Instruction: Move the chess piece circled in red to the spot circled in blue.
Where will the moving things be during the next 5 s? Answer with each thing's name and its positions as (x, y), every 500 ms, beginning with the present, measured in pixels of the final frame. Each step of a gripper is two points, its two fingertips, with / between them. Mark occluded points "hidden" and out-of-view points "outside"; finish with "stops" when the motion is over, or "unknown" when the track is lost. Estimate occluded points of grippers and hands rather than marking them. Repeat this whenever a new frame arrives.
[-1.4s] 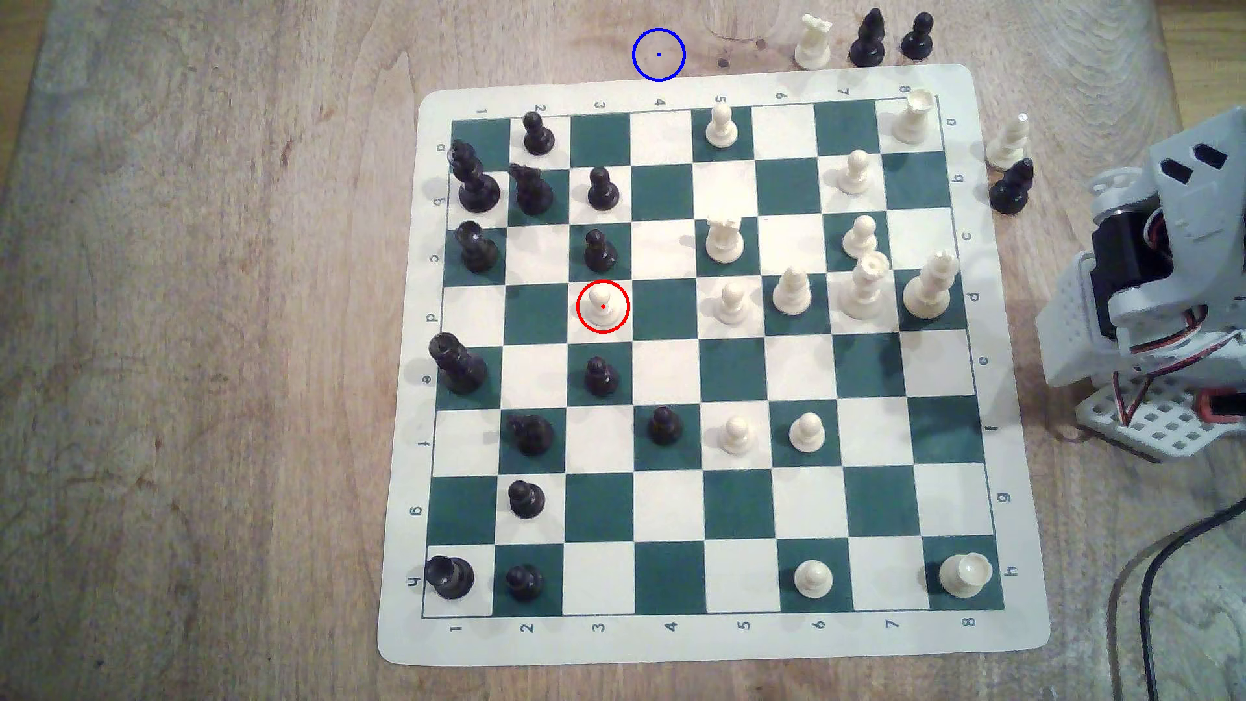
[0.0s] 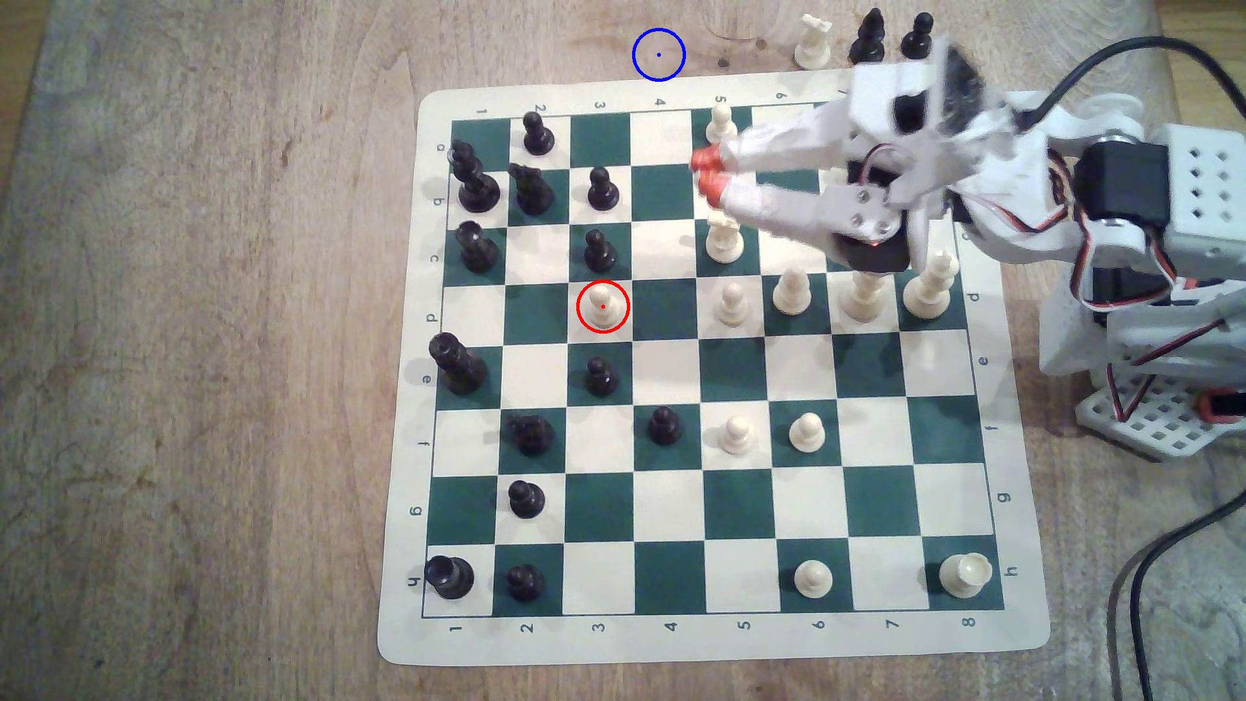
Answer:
gripper: (687, 175)/(687, 175) (631, 251)/(631, 261) (614, 281)/(609, 307) (595, 288)/(589, 318) (609, 300)/(602, 331) (598, 302)/(593, 328) (583, 297)/(577, 323) (588, 294)/(583, 319) (587, 299)/(583, 316) (587, 298)/(585, 309) (574, 239)/(571, 250)

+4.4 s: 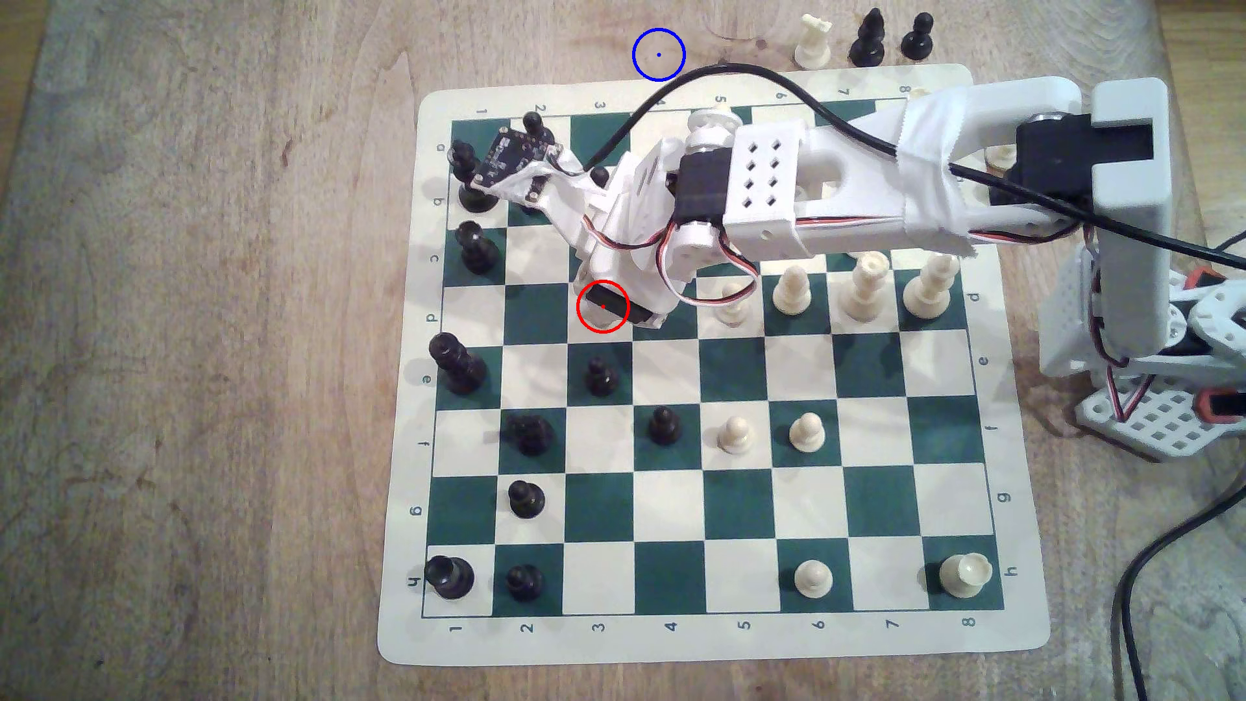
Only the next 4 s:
gripper: (587, 298)/(585, 309) (569, 273)/(567, 284) (628, 91)/(623, 101) (663, 2)/(656, 10) (662, 49)/(657, 57) (652, 48)/(646, 56) (649, 52)/(643, 59) (652, 42)/(646, 50) (653, 44)/(632, 72)

